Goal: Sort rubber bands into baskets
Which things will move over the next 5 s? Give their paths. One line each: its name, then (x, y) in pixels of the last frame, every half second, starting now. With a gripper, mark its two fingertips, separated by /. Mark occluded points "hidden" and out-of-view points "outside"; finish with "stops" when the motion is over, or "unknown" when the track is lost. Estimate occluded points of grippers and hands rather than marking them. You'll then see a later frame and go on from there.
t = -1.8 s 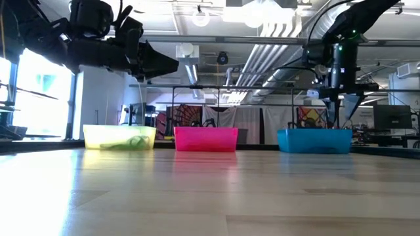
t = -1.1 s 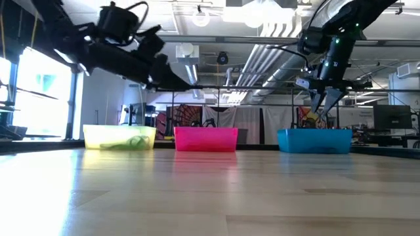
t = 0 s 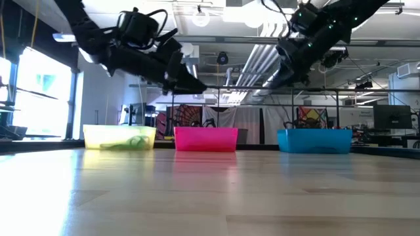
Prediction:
black rubber band: (277, 108) (243, 86) (248, 77) (247, 78) (247, 78) (247, 79) (249, 80) (246, 75) (240, 79) (236, 90) (242, 86)
robot's left gripper: (202, 92)/(206, 89) (232, 77)/(238, 74) (245, 68)/(248, 65) (243, 72)/(247, 68) (240, 73)/(243, 64) (239, 71)/(241, 60) (239, 66)/(240, 53) (243, 64)/(244, 60) (242, 68)/(242, 68) (241, 70)/(241, 70) (243, 64)/(243, 64)
robot's right gripper: (271, 89)/(271, 89) (250, 62)/(250, 62) (245, 51)/(245, 51) (245, 51)/(245, 51) (245, 51)/(245, 51) (245, 51)/(245, 51) (244, 50)/(244, 50) (243, 48)/(243, 48) (243, 48)/(244, 51) (247, 47)/(248, 55) (253, 62)/(254, 68)

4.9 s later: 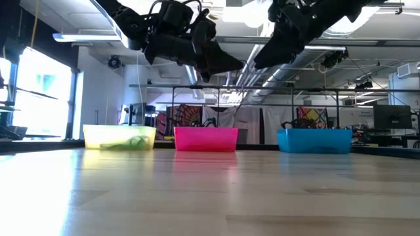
black rubber band: (241, 88) (249, 78) hidden hidden hidden hidden hidden hidden hidden hidden hidden
robot's left gripper: (242, 66)/(242, 66) (247, 58)/(247, 58) (242, 74)/(243, 68) (242, 72)/(245, 62) (242, 72)/(245, 63) (242, 72)/(245, 63) (244, 67)/(245, 63) (246, 57)/(246, 57) (247, 48)/(247, 47) (246, 46)/(246, 45) (238, 54)/(238, 54)
robot's right gripper: (254, 60)/(255, 67) (245, 71)/(247, 74) (251, 71)/(251, 71) (278, 90)/(278, 90) (307, 106)/(307, 106) (314, 121)/(321, 118) (296, 114)/(298, 114) (269, 102)/(269, 102) (278, 88)/(278, 88) (304, 69)/(304, 69) (322, 62)/(322, 62)

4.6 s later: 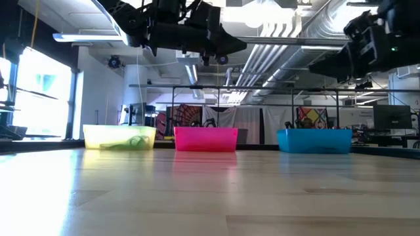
robot's left gripper: (246, 46)/(246, 46) (238, 56)/(239, 56) (234, 46)/(234, 46) (209, 47)/(210, 46) (170, 45)/(170, 45) (145, 48)/(145, 48) (132, 49)/(132, 49) (114, 35)/(114, 35) (112, 47)/(112, 47) (113, 66)/(113, 65) (115, 67)/(114, 66)
robot's right gripper: (308, 68)/(308, 68) (324, 64)/(324, 64) (326, 70)/(326, 70) (326, 72)/(326, 72) (326, 73)/(326, 73) (325, 80)/(325, 80) (325, 79)/(325, 79) (327, 72)/(327, 72) (325, 73)/(325, 73) (323, 77)/(323, 77) (323, 77)/(323, 77)

